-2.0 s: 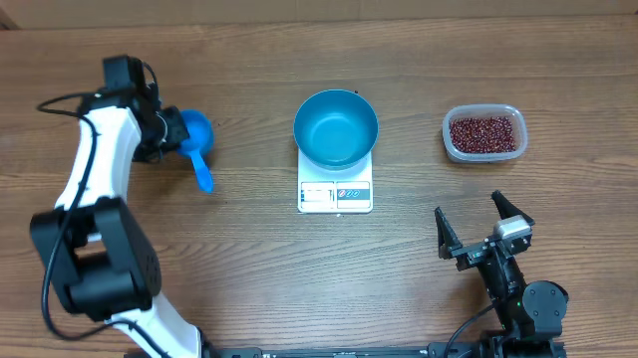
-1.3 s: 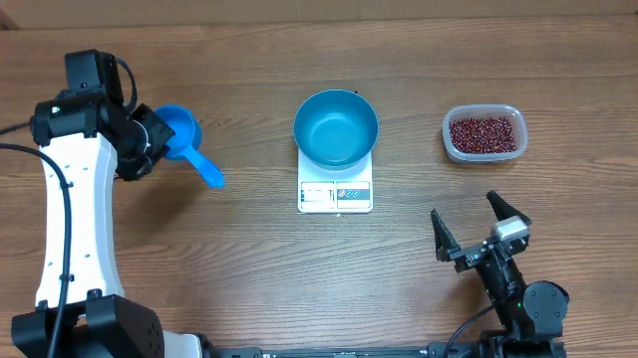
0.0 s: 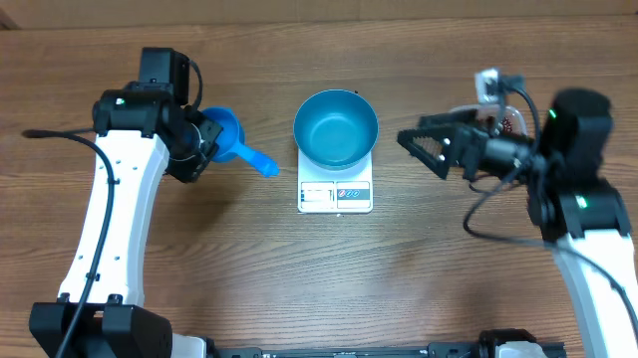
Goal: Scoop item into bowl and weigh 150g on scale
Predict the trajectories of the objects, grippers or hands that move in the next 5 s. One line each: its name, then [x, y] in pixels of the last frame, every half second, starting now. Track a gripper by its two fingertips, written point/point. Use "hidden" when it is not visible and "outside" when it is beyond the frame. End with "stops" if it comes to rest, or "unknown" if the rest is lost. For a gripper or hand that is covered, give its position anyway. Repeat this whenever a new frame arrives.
blue plastic scoop: [229, 138] [238, 139] [242, 142] [254, 145] [270, 148] [277, 147] [283, 146] [286, 147] [291, 148] [306, 139] [326, 129]
robot's left gripper: [208, 156]/[208, 156] [218, 162]/[218, 162] [223, 168]/[223, 168] [243, 171]/[243, 171] [254, 174]/[254, 174] [260, 172]/[260, 171] [271, 170]/[271, 169] [270, 170]/[271, 169] [266, 184]/[275, 155] [225, 169]/[241, 139] [225, 151]/[256, 126]
robot's right gripper: [398, 137]/[416, 122] [363, 106]/[373, 113] [299, 136]/[317, 142] [288, 142]/[301, 146] [290, 144]/[299, 148] [293, 145]/[301, 149] [295, 146]/[301, 149] [298, 147]/[299, 147] [299, 147]/[299, 147] [321, 136]/[321, 136] [333, 132]/[333, 132]

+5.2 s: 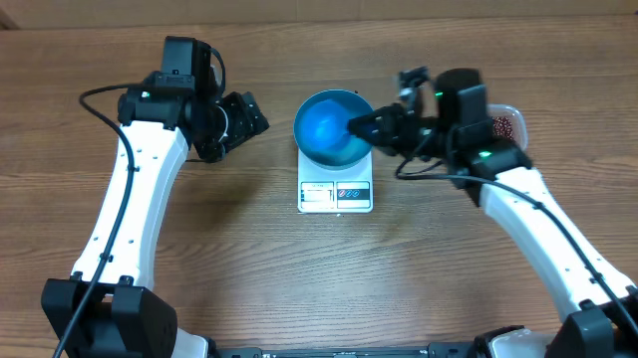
blue plastic scoop: [334, 126] [443, 112] [454, 115] [466, 118] [466, 122] [467, 127] stops
robot's left gripper: [236, 143]/[269, 123] [314, 158]/[320, 158] [365, 187]/[365, 187] [368, 198]/[368, 198] [350, 206]/[351, 206] [360, 195]/[361, 195] [356, 194]/[356, 194] [351, 191]/[351, 191] [353, 188]/[353, 188] [346, 187]/[346, 187] [343, 190]/[343, 190]
robot's right gripper: [354, 125]/[354, 125] [465, 118]/[465, 118] [481, 120]/[481, 120] [480, 123]/[480, 123] [480, 126]/[480, 126] [480, 130]/[480, 130] [479, 135]/[479, 135] stops

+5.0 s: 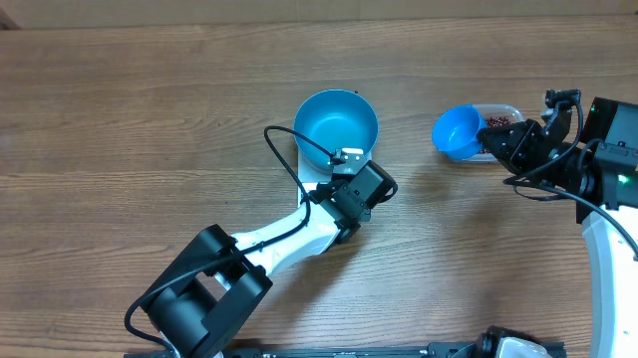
robot's left gripper: [343, 190]/[343, 190] [338, 190]/[338, 190] [341, 191]/[341, 191] [341, 191]/[341, 191] [342, 191]/[342, 191] [343, 191]/[343, 191] [375, 170]/[375, 171] [358, 182]/[358, 182] [349, 179]/[349, 180] [323, 178]/[323, 178] [308, 189]/[309, 189]

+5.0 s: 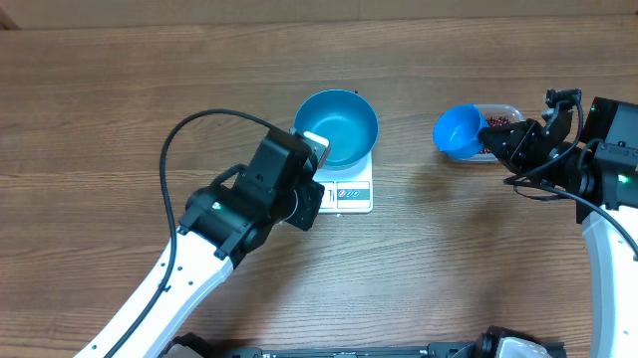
blue plastic scoop: [467, 132] [468, 133] [468, 133] [468, 133] [468, 133] [468, 134] [488, 125] [516, 111] [519, 117] [512, 122] [505, 128]
robot's left gripper: [308, 189]/[309, 189] [306, 204]/[306, 204] [295, 192]/[309, 199] [280, 183]/[326, 202] [279, 185]/[325, 205] stops
robot's right gripper: [481, 135]/[481, 135] [481, 136]/[481, 136] [481, 136]/[481, 136] [481, 136]/[481, 136] [481, 136]/[481, 136] [481, 137]/[481, 137] [488, 144]/[488, 144] [530, 104]/[530, 104] [515, 119]/[515, 119] [510, 122]/[510, 122] [488, 130]/[488, 130]

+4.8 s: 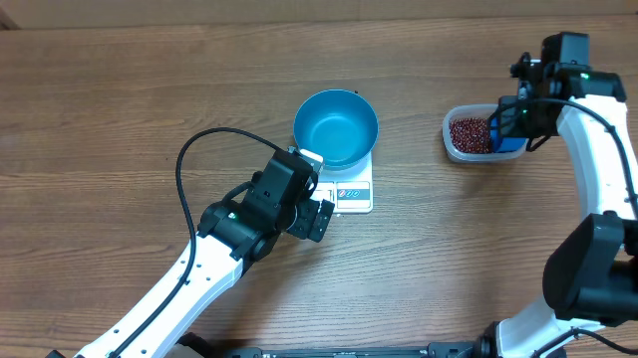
blue plastic scoop: [509, 127] [498, 129] [488, 130] [484, 131] [484, 132] [487, 132] [496, 130] [496, 122] [445, 117] [394, 115] [359, 127]
robot's right gripper: [504, 126]/[504, 126] [482, 140]/[482, 140] [466, 150]/[466, 150] [476, 142]/[476, 142] [478, 139]/[478, 139] [488, 139]/[488, 139] [503, 137]/[503, 137] [506, 133]/[506, 133] [460, 129]/[460, 129] [404, 123]/[404, 123] [367, 135]/[367, 135]

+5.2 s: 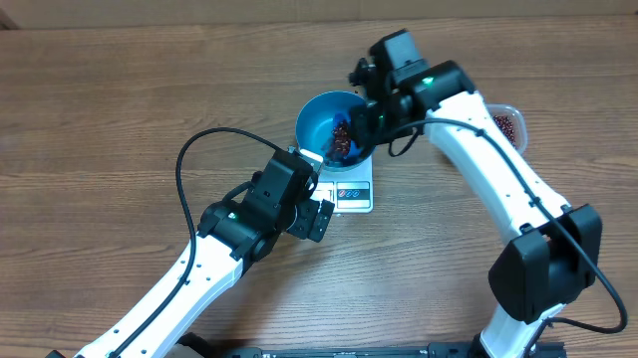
blue plastic scoop: [350, 134] [341, 122] [341, 103] [345, 102] [367, 87] [405, 88] [443, 89] [468, 88] stops
robot's left gripper: [278, 188]/[324, 209] [278, 188]/[324, 208] [278, 189]/[324, 209] [278, 189]/[324, 209] [278, 189]/[324, 209] [278, 189]/[324, 209] [278, 189]/[324, 209] [269, 186]/[319, 208] [270, 209]/[317, 233] [276, 210]/[322, 234] [271, 208]/[317, 230]
robot's right gripper: [354, 135]/[354, 135] [346, 127]/[346, 127] [344, 120]/[344, 120] [347, 118]/[347, 118] [371, 99]/[371, 99] [410, 99]/[410, 99] [450, 100]/[451, 100] [477, 96]/[477, 96] stops

